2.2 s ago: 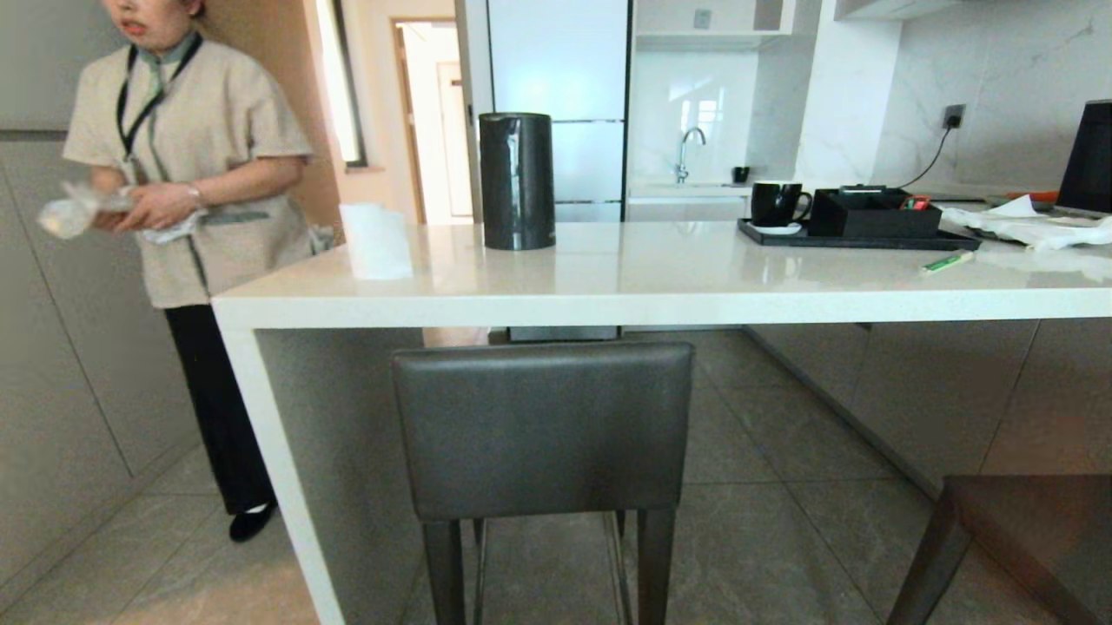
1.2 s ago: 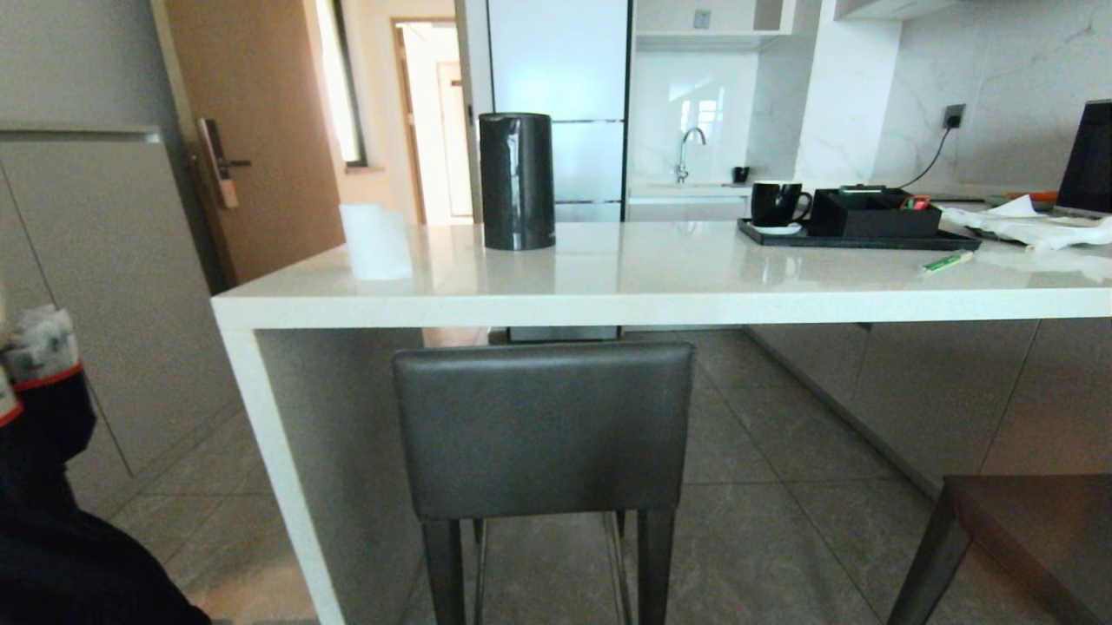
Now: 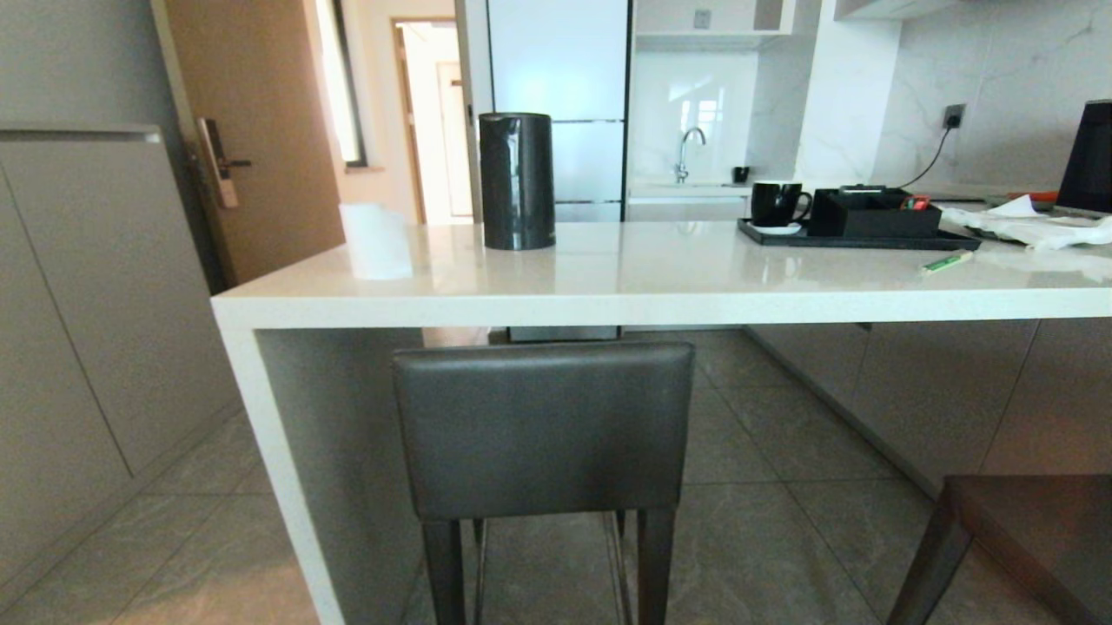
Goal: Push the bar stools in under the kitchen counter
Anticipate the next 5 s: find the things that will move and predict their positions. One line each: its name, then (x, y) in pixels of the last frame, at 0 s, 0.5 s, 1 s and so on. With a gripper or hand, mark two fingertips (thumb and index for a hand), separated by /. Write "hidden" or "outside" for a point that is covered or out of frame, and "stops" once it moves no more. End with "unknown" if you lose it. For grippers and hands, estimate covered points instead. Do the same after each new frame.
robot's left gripper: outside outside outside outside outside outside outside outside outside outside outside/(53, 623)

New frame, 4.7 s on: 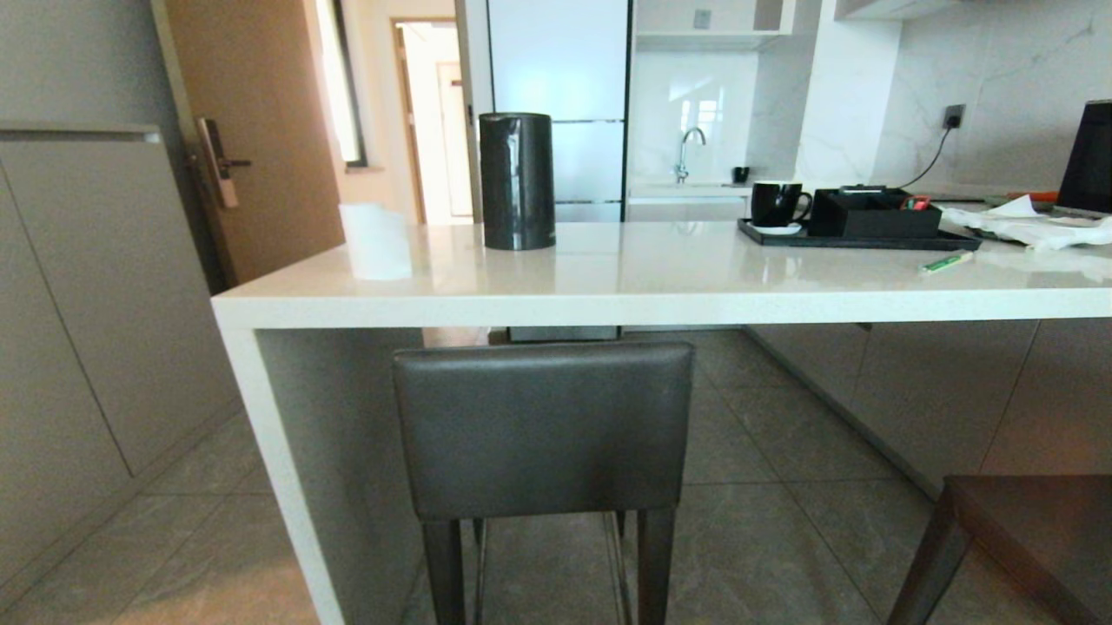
robot's left gripper: outside outside/(98, 535) (238, 431)/(313, 435) (291, 429)/(343, 452) (316, 436)/(359, 463) (348, 426)/(377, 463) (357, 413)/(385, 448) (375, 397)/(402, 427) (391, 388)/(416, 415) (399, 391)/(418, 420) (404, 391)/(423, 420)
robot's right gripper: outside outside (984, 520)/(985, 519) (896, 479)/(897, 478) (836, 454)/(837, 453) (797, 442)/(797, 441) (766, 423)/(767, 423) (745, 403)/(746, 403) (708, 399)/(709, 398) (690, 387)/(691, 387) (683, 381)/(684, 380)

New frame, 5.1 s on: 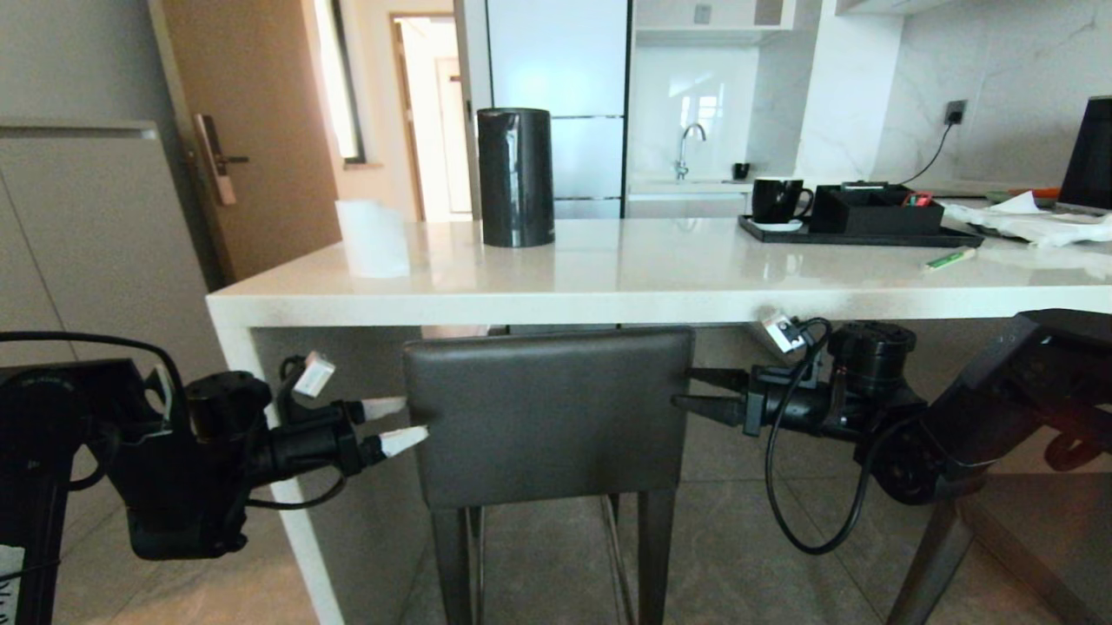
robot's left gripper: (404, 391)/(423, 421) (400, 393)/(420, 421) (406, 397)/(425, 426) (411, 395)/(430, 424) (432, 388)/(450, 417) (443, 399)/(460, 430) (444, 413)/(461, 443) (446, 413)/(463, 443) (446, 408)/(465, 434) stops
robot's right gripper: (681, 381)/(682, 380) (711, 394)/(711, 393) (698, 387)/(698, 386) (672, 388)/(673, 387) (650, 390)/(650, 389) (634, 404)/(634, 403) (628, 410)/(629, 408) stops

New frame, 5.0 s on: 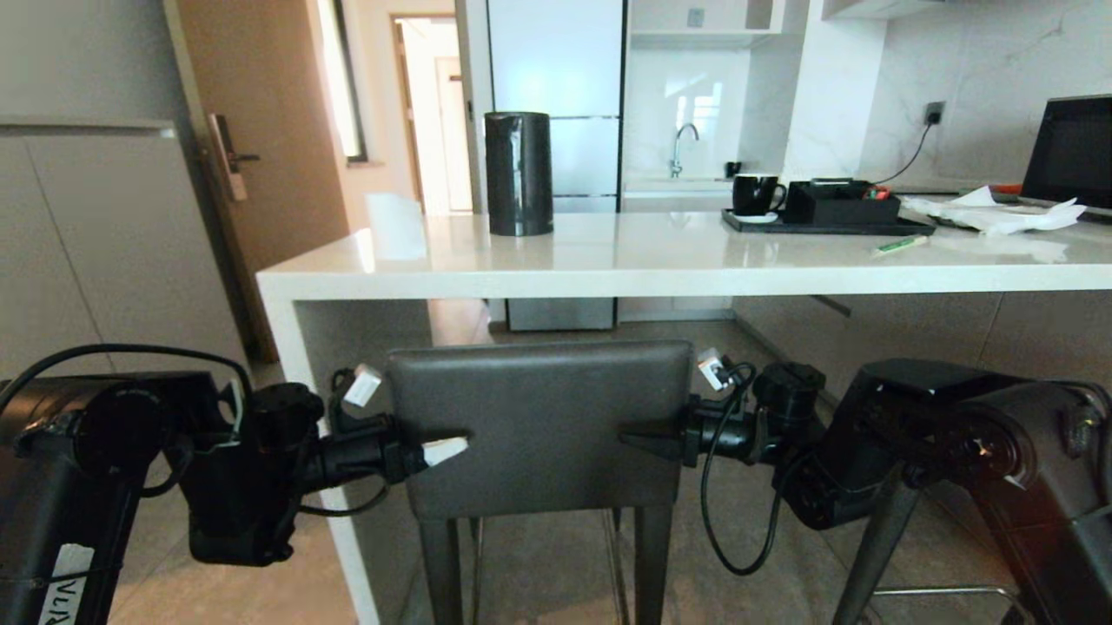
robot's left gripper: (451, 408)/(470, 435) (451, 407)/(470, 435) (452, 405)/(471, 434) (456, 408)/(475, 438) (459, 409)/(479, 441) (450, 408)/(471, 437) (427, 420)/(447, 448) (363, 450)/(376, 489) (293, 447)/(281, 542) (111, 376)/(72, 475) outside
robot's right gripper: (625, 410)/(625, 409) (625, 410)/(625, 408) (625, 410)/(625, 409) (627, 411)/(627, 410) (629, 412)/(630, 411) (642, 408)/(643, 407) (683, 429)/(683, 428) (740, 458)/(740, 457) (853, 457)/(852, 455) (1106, 405)/(1105, 403) outside

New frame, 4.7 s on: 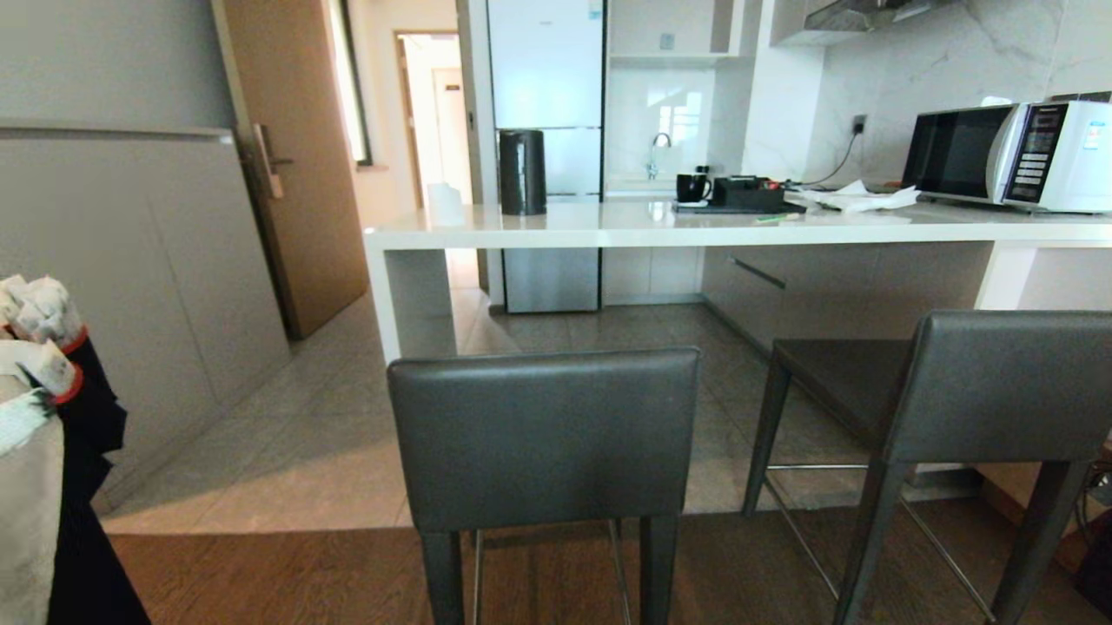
robot's left gripper: (49, 377)/outside outside outside outside outside outside outside outside stops

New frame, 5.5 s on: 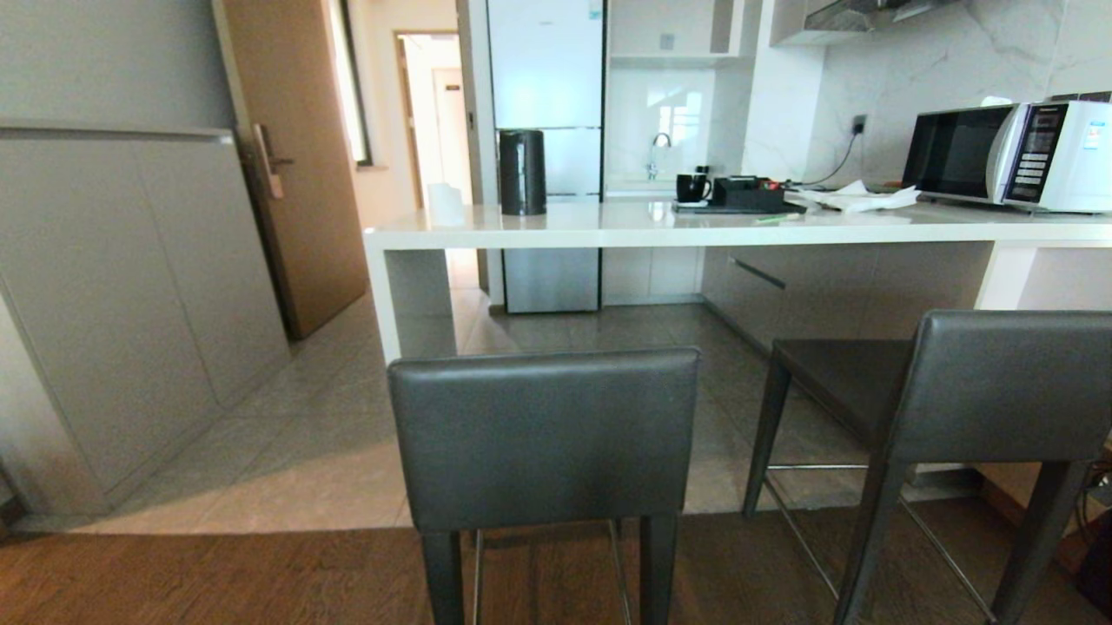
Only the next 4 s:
hand on the right: outside outside outside (208, 304)/(198, 335) (329, 276)/(334, 284) (382, 226)/(389, 229) outside outside outside
robot's left gripper: outside outside outside outside outside (149, 462)/(153, 462) (296, 406)/(299, 406) (307, 432)/(309, 432) (280, 418)/(282, 418)
robot's right gripper: outside outside outside outside outside (1073, 441)/(1076, 440) (883, 349)/(886, 348) (885, 386)/(888, 385) (945, 399)/(949, 399)

